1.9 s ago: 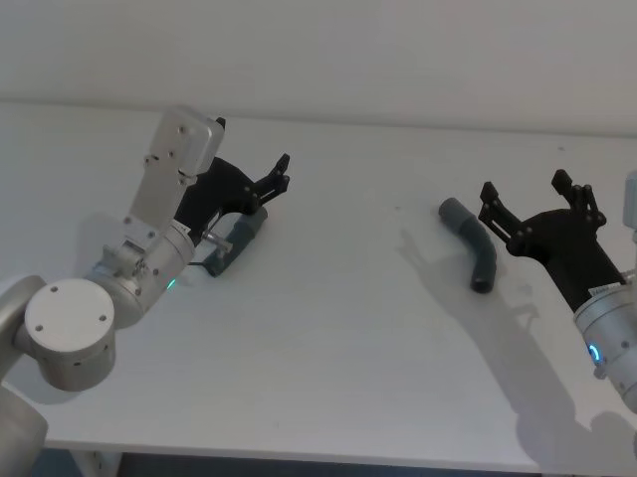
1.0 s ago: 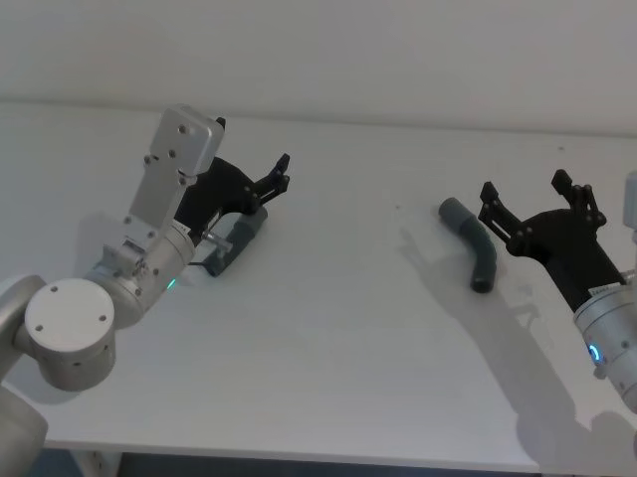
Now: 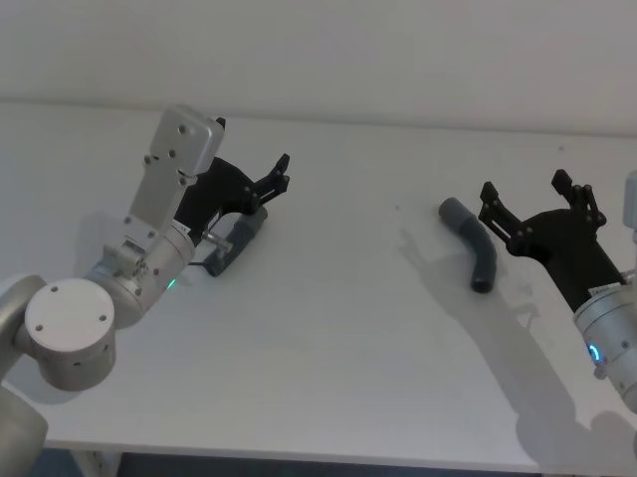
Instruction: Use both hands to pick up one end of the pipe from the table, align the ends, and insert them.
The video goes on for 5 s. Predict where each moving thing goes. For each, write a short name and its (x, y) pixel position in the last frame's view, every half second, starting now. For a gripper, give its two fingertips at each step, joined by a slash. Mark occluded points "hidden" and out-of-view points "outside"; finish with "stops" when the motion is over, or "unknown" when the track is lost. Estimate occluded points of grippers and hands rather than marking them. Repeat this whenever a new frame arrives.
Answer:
robot's left gripper: (224, 122)/(286, 159) (217, 137)/(277, 171) (201, 170)/(261, 198) (195, 192)/(253, 219) (192, 202)/(250, 229) (200, 201)/(257, 228) (216, 201)/(269, 234) (221, 202)/(271, 237) (223, 203)/(273, 238) (226, 204)/(274, 239) (228, 207)/(275, 240)

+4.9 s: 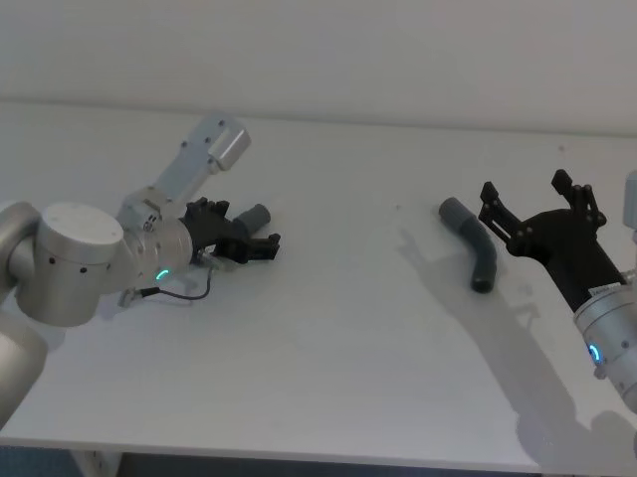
robot's left gripper: (227, 206)/(275, 240) (237, 213)/(269, 235) (243, 218)/(261, 231) stops
robot's right gripper: (486, 185)/(556, 171) (487, 185)/(556, 171) (486, 185)/(556, 171) (484, 185)/(553, 170) (456, 194)/(520, 171) (455, 205)/(515, 184) (459, 219)/(517, 201) (458, 232)/(514, 213) (453, 238)/(508, 219) (449, 243)/(502, 225) (456, 240)/(490, 229)

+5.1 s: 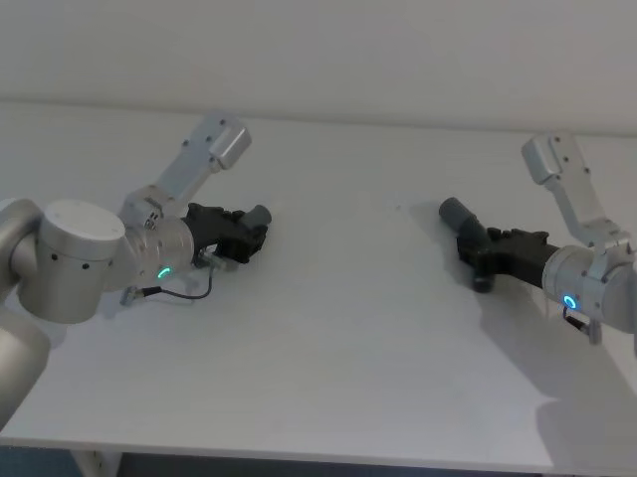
gray pipe with white connector: (238, 233) (239, 233) (251, 218) (270, 201) (285, 195) (294, 198) (303, 202) (312, 212) (322, 223) (329, 232) (328, 234)
bent gray pipe: (474, 241) (477, 241) (477, 226) (476, 207) (475, 207) (473, 226) (471, 243) (469, 248) (468, 253) (466, 257) (462, 255)
robot's left gripper: (243, 219)/(261, 231) (243, 219)/(261, 231) (257, 206)/(274, 220) (281, 178)/(296, 196) (299, 180)/(310, 202) (308, 181)/(315, 206) (321, 189)/(326, 215) (344, 210)/(347, 237) (350, 218)/(353, 245) (346, 220)/(348, 246) (342, 223)/(344, 249)
robot's right gripper: (459, 240)/(487, 231) (469, 237)/(479, 234) (466, 224)/(477, 220) (465, 197)/(475, 191) (460, 200)/(469, 192) (459, 223)/(465, 211) (460, 250)/(464, 236) (460, 261)/(463, 247) (457, 264)/(460, 250) (456, 260)/(459, 247) (451, 258)/(454, 244)

